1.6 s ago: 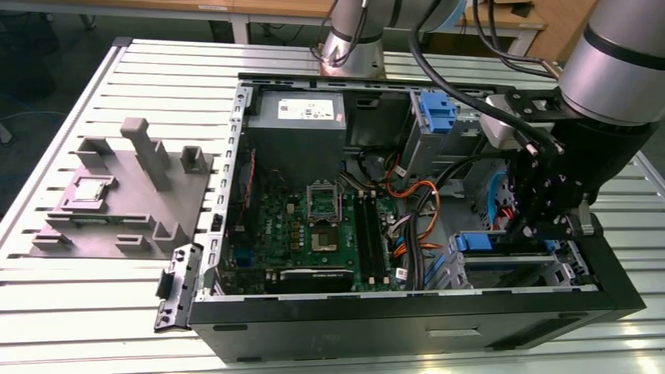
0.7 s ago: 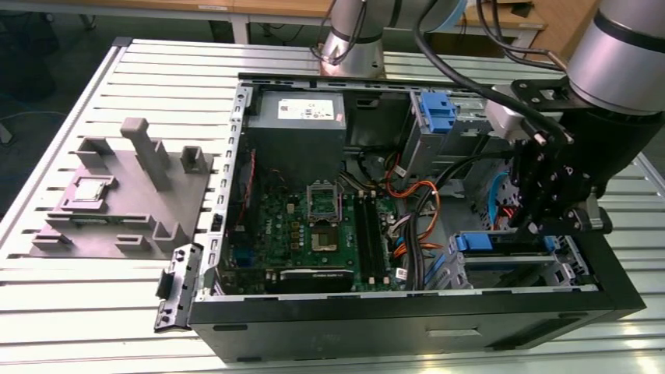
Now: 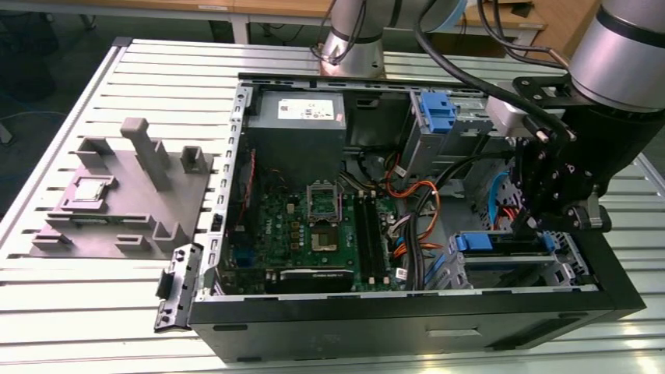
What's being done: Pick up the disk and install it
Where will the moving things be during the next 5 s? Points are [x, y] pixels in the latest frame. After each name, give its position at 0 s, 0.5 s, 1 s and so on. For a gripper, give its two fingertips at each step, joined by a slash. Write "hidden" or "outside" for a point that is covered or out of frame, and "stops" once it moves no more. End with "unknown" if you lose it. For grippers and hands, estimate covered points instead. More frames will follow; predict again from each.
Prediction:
gripper: [522, 231]/[523, 231] [522, 231]/[523, 231] [522, 231]/[522, 231] [522, 231]/[522, 231] [524, 229]/[524, 229] [526, 226]/[526, 226] [528, 224]/[528, 224] [530, 222]/[530, 222] [532, 220]/[532, 220] [533, 217]/[533, 217] [533, 213]/[533, 213]

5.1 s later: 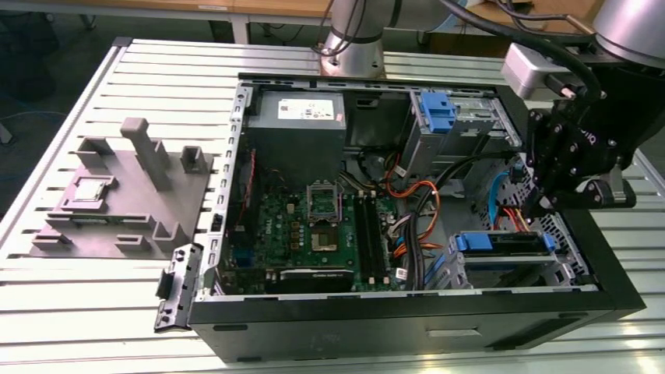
gripper: [533, 213]/[533, 213] [532, 212]/[532, 212] [531, 210]/[531, 210] [529, 205]/[529, 205] [526, 199]/[526, 199] [523, 194]/[523, 194] [523, 193]/[523, 193] [523, 193]/[523, 193] [522, 191]/[522, 192] [524, 185]/[524, 185] [524, 178]/[524, 178]

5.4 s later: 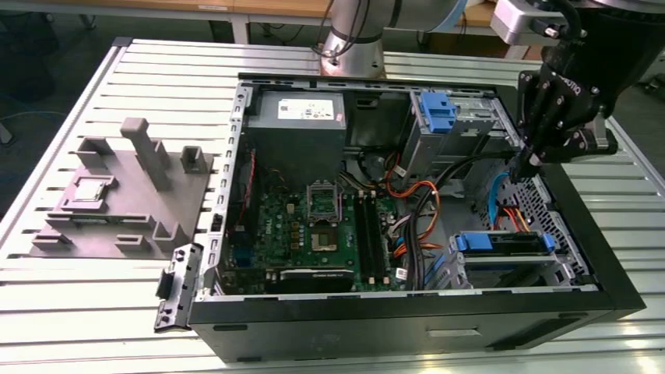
gripper: [523, 173]/[523, 173] [519, 166]/[519, 166] [517, 165]/[518, 165] [517, 167]/[517, 167] [515, 166]/[518, 170] stops

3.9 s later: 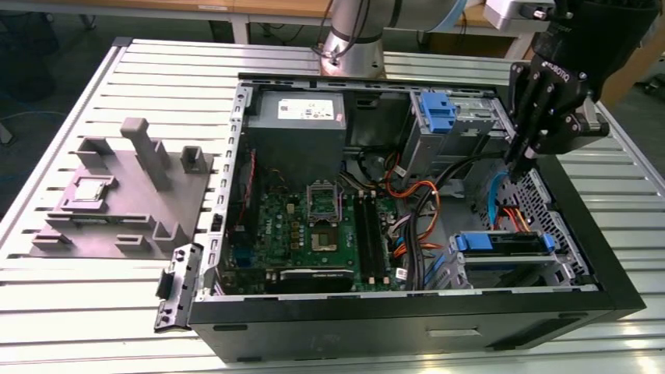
gripper: [514, 161]/[520, 170] [514, 161]/[520, 169] [512, 162]/[518, 171] [509, 168]/[514, 176] [507, 173]/[512, 181] [509, 180]/[509, 180] [508, 182]/[509, 183] [507, 183]/[512, 191] [508, 188]/[513, 195] stops

